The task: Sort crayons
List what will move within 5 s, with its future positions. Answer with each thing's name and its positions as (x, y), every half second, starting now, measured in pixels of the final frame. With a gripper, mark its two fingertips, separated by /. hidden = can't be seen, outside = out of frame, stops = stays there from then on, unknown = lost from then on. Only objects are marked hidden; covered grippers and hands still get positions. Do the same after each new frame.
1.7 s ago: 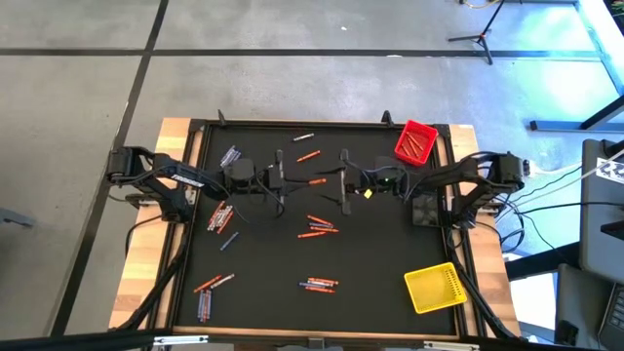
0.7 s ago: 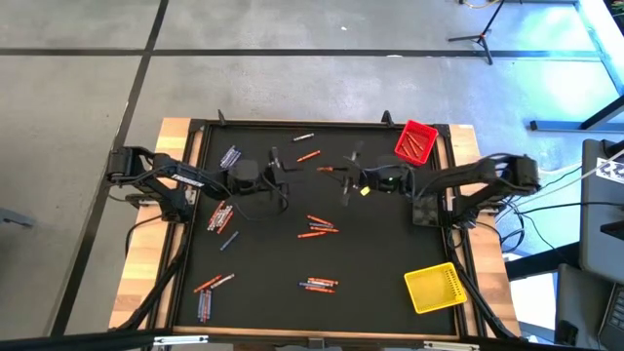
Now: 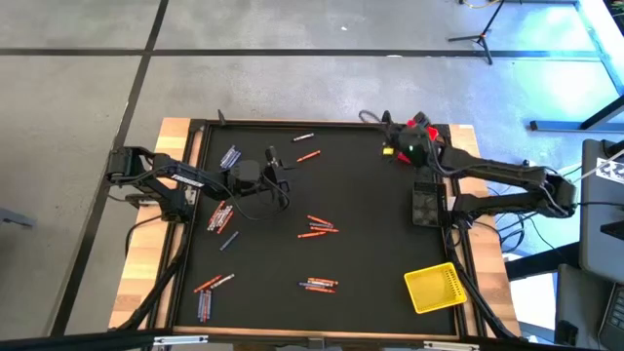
left gripper: (297, 167)/(297, 170) (297, 168)/(297, 171) (297, 170)/(297, 173) (297, 166)/(298, 171) (297, 161)/(299, 173) (297, 157)/(300, 167) (299, 155)/(302, 165) (301, 154)/(304, 163) stops
right gripper: (392, 149)/(393, 153) (398, 148)/(399, 152) (404, 146)/(406, 150) (390, 142)/(393, 152) (346, 143)/(342, 155) (332, 149)/(329, 160) (331, 151)/(328, 163) stops

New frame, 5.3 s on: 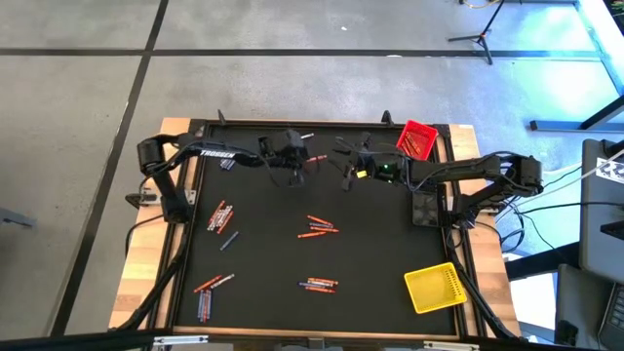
orange crayon: (314, 159) (313, 171) (313, 174) (315, 177) (316, 180) (319, 178) hidden hidden hidden hidden hidden
left gripper: (306, 159)/(307, 163) (305, 171)/(306, 175) (305, 174)/(305, 177) (307, 176)/(307, 180) (308, 179)/(308, 183) (307, 177)/(307, 183) (303, 176)/(303, 180) stops
right gripper: (331, 149)/(327, 161) (333, 151)/(330, 163) (327, 165)/(328, 184) (326, 170)/(326, 184) (325, 175)/(325, 183) (329, 175)/(329, 180) (360, 165)/(360, 169) (389, 152)/(390, 156) (401, 148)/(403, 152) (403, 146)/(405, 152) (382, 142)/(382, 151)

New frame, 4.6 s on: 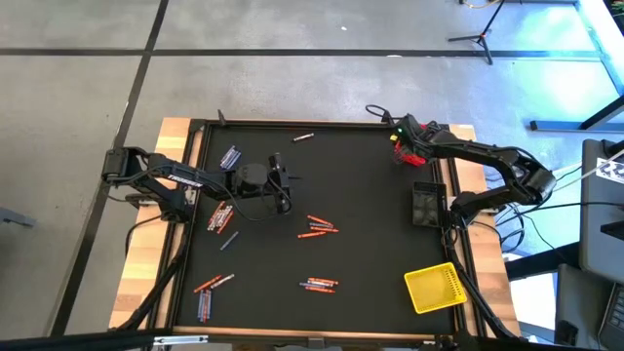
black crayon with grey wrapper: (303, 137) (303, 137) (303, 137) (303, 137) (303, 137) (303, 137) (303, 137) (303, 137) (303, 138) (304, 141) (308, 150)
left gripper: (301, 176)/(301, 179) (302, 176)/(302, 179) (302, 172)/(302, 176) (296, 156)/(297, 161) (290, 139)/(293, 147) (296, 134)/(299, 143) (299, 134)/(302, 142) (299, 136)/(301, 141) (300, 137)/(301, 141) (301, 140)/(302, 144) (305, 149)/(306, 152)
right gripper: (403, 145)/(406, 152) (377, 141)/(376, 150) (354, 140)/(351, 150) (344, 145)/(341, 156) (334, 151)/(331, 162) (331, 154)/(330, 164) (331, 154)/(331, 165) (331, 154)/(331, 165) (331, 154)/(330, 165) (333, 152)/(331, 164) (339, 150)/(334, 166)

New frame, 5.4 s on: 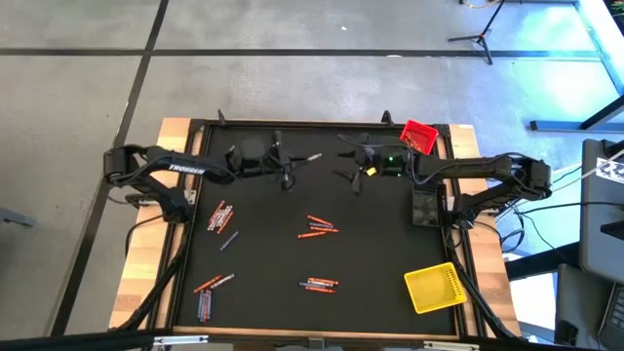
black crayon with grey wrapper: (310, 159) (311, 170) (312, 180) (312, 181) (313, 180) (313, 180) (314, 180) (320, 176) (357, 171) hidden hidden
left gripper: (307, 158)/(308, 161) (309, 168)/(309, 172) (311, 178)/(311, 182) (311, 180)/(311, 183) (312, 179)/(312, 182) (312, 179)/(312, 182) (312, 178)/(312, 183) (312, 175)/(312, 184) (304, 170)/(304, 175) (300, 168)/(300, 171) (300, 168)/(300, 171)
right gripper: (336, 154)/(331, 172) (326, 164)/(324, 178) (316, 174)/(316, 185) (315, 177)/(315, 185) (316, 178)/(316, 183) (316, 178)/(316, 183) (314, 173)/(315, 183) (321, 173)/(321, 179) (354, 168)/(354, 172) (395, 174)/(395, 177) (415, 196)/(417, 200)

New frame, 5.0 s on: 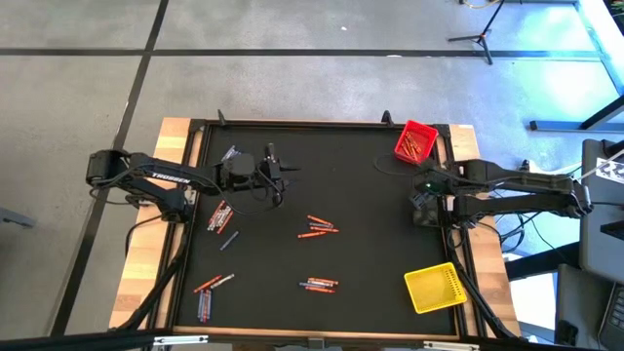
orange crayon: (320, 220) (320, 220) (320, 220) (320, 220) (320, 220) (320, 220) (320, 220) (321, 219) (322, 217) (323, 215) (333, 208)
left gripper: (300, 168)/(300, 171) (300, 168)/(300, 179) (300, 168)/(300, 179) (301, 168)/(300, 179) (302, 175)/(301, 185) (304, 189)/(302, 198) (307, 198)/(305, 208) stops
right gripper: (415, 196)/(417, 200) (417, 200)/(419, 204) (417, 199)/(417, 206) (412, 192)/(410, 201) (389, 185)/(388, 195) (351, 191)/(352, 202) (327, 202)/(329, 214) (323, 207)/(324, 216) (323, 209)/(324, 216) (323, 212)/(323, 216) (333, 206)/(333, 210)

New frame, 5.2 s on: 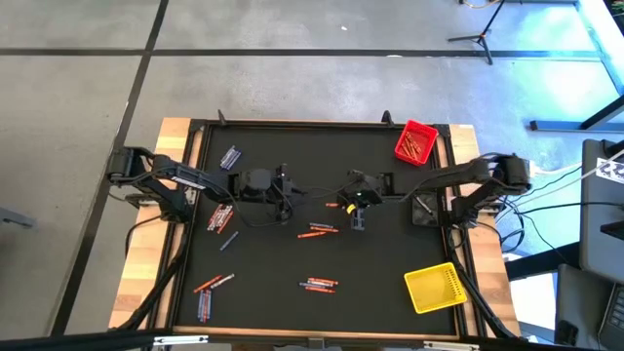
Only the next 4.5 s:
orange crayon: (338, 205) (370, 169) (390, 157) (407, 148) hidden (409, 149) stops
right gripper: (338, 203)/(338, 207) (370, 167)/(369, 171) (390, 155)/(391, 159) (406, 146)/(409, 151) (405, 144)/(408, 152) (374, 159)/(375, 168) (345, 184)/(344, 194) (328, 210)/(330, 220) (325, 216)/(327, 226) (325, 220)/(327, 229)

